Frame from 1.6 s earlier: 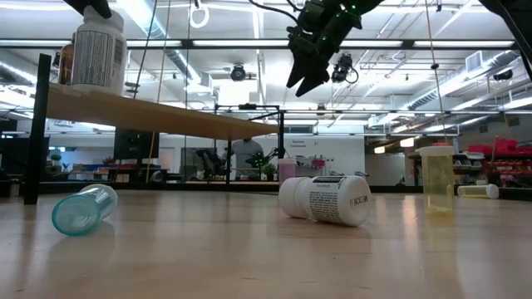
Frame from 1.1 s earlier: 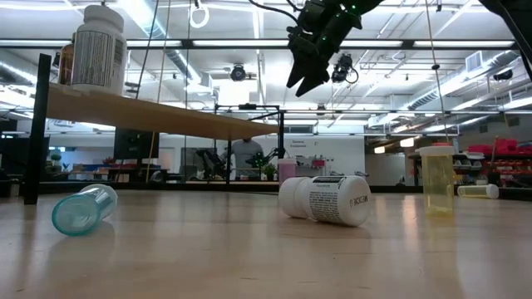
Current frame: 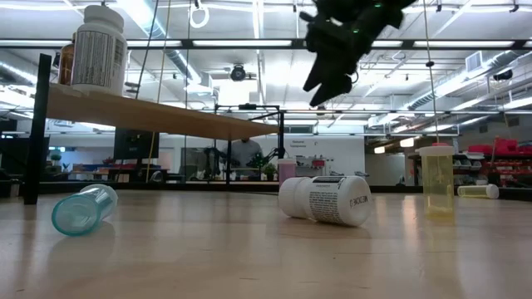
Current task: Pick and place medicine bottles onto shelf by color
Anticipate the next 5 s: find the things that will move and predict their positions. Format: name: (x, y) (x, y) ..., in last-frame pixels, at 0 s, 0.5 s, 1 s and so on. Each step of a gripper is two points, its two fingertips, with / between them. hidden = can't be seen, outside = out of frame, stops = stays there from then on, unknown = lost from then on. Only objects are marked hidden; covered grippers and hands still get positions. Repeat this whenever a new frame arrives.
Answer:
robot's right gripper: (305, 91)/(311, 107) (308, 124)/(310, 134) (280, 158)/(289, 158) (273, 175)/(283, 173) (276, 178)/(288, 174) (278, 177)/(286, 175) (277, 174)/(284, 172) (276, 174)/(282, 172) (278, 175)/(283, 174) (274, 147)/(279, 148) (284, 140)/(288, 143)

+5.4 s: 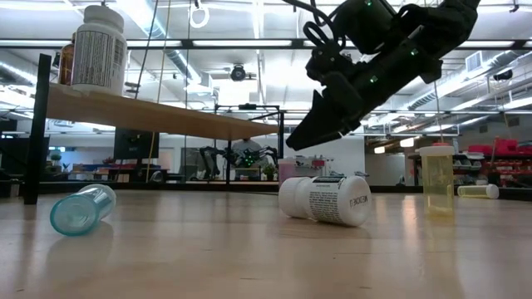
pink pill bottle: (287, 176) (287, 176) (287, 176) (287, 176) (287, 176) (287, 176) (287, 176) (287, 176) (285, 175) (266, 149) (242, 77)
robot's right gripper: (287, 145)/(293, 149) (286, 145)/(294, 149) (286, 155)/(293, 156) (278, 157)/(287, 156) (280, 159)/(287, 159) (279, 164)/(285, 163) (273, 170)/(280, 169) (275, 171)/(280, 170) (274, 169)/(278, 168) (254, 134)/(259, 135) (234, 65)/(240, 69)

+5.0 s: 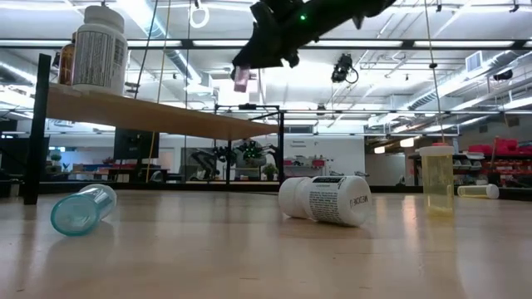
pink pill bottle: (242, 77) (245, 62) (238, 68) (218, 92) (224, 105) (228, 113) stops
robot's right gripper: (234, 65)/(240, 69) (238, 49)/(244, 53) (229, 58)/(235, 62) (210, 85)/(217, 87) (217, 104)/(223, 105) (222, 110)/(228, 112) (221, 113)/(228, 115) stops

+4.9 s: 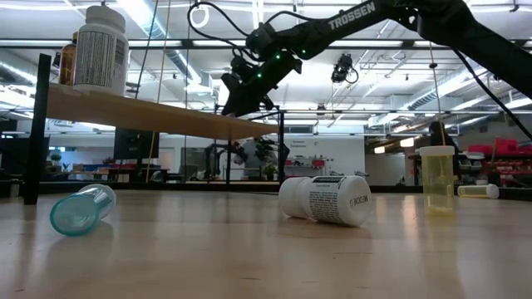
white medicine bottle: (326, 200) (326, 200) (326, 200) (326, 200) (326, 200) (326, 200) (326, 200) (326, 200) (326, 200) (362, 200) (397, 199)
robot's right gripper: (221, 114)/(229, 117) (219, 112)/(229, 115) (223, 93)/(235, 98) (249, 92)/(258, 99) (244, 74)/(250, 91) (239, 106)/(253, 127) (291, 118)/(309, 133) (290, 151)/(315, 166) (287, 189)/(312, 195) (296, 202)/(318, 205) (338, 162)/(342, 168)

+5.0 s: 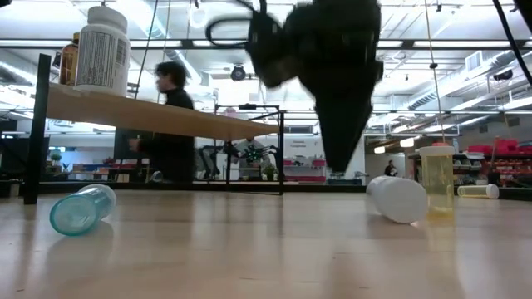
white medicine bottle: (397, 199) (414, 199) (414, 199) (414, 199) (414, 199) (414, 199) (414, 199) (413, 199) (391, 199) (329, 199) (256, 200)
yellow pill bottle: (438, 180) (439, 180) (439, 180) (439, 180) (439, 180) (439, 180) (439, 180) (438, 180) (417, 165) (338, 111) (260, 62)
robot's right gripper: (338, 162)/(342, 168) (379, 72)/(380, 75) (459, 69)/(457, 64) (489, 142)/(486, 131) (466, 141)/(462, 137) (444, 157)/(439, 156) (436, 159)/(431, 159) (435, 159)/(431, 159) (422, 156)/(421, 157) (326, 77)/(332, 85) (251, 44)/(260, 52)

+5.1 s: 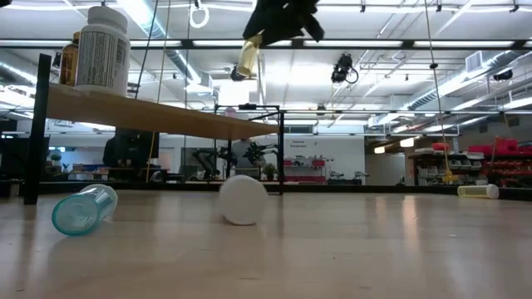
white medicine bottle: (243, 200) (183, 200) (149, 199) (136, 200) stops
yellow pill bottle: (249, 55) (253, 65) (257, 73) (248, 101) (248, 104) (253, 93) (247, 107) (244, 114) stops
robot's right gripper: (245, 40)/(254, 48) (249, 54)/(258, 60) (252, 64)/(259, 69) (239, 92)/(246, 95) (244, 98)/(251, 102) (245, 82)/(252, 85) (242, 105)/(249, 108) (236, 103)/(245, 107) (237, 103)/(246, 107) (240, 87)/(251, 91) (281, 77)/(293, 83)

